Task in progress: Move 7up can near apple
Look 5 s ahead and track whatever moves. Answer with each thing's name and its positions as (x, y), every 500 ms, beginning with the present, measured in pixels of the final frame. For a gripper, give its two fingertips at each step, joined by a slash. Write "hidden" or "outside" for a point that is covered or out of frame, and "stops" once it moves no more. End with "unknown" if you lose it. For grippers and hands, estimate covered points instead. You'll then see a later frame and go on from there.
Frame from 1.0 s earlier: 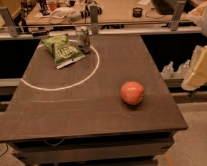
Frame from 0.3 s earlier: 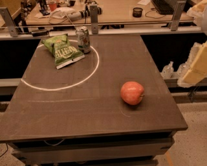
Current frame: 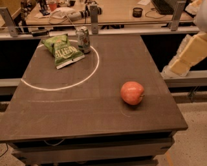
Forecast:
robot gripper: (166, 74)/(187, 8) (156, 58)/(179, 10) (141, 46)/(163, 11) (127, 42)/(148, 10) (126, 42)/(148, 11) (115, 45)/(139, 20) (107, 46)/(129, 24) (99, 45)/(117, 24) (92, 43)/(110, 22) (86, 44)/(104, 25) (81, 43)/(99, 26)

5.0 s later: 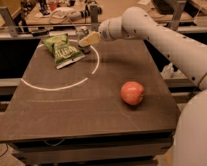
7up can: (83, 40) (83, 40) (83, 40) (85, 38) (87, 36) (90, 34) (98, 31) (106, 35) (114, 40) (117, 48) (119, 56)
robot gripper: (81, 43)/(99, 26) (78, 43)/(96, 25) (78, 42)/(95, 26) (80, 39)/(89, 30) (82, 37)/(88, 31) (85, 35)/(91, 29) (93, 33)/(99, 27) (101, 36)/(106, 29) (108, 40)/(113, 34) (109, 49)/(114, 42) (111, 57)/(116, 50)

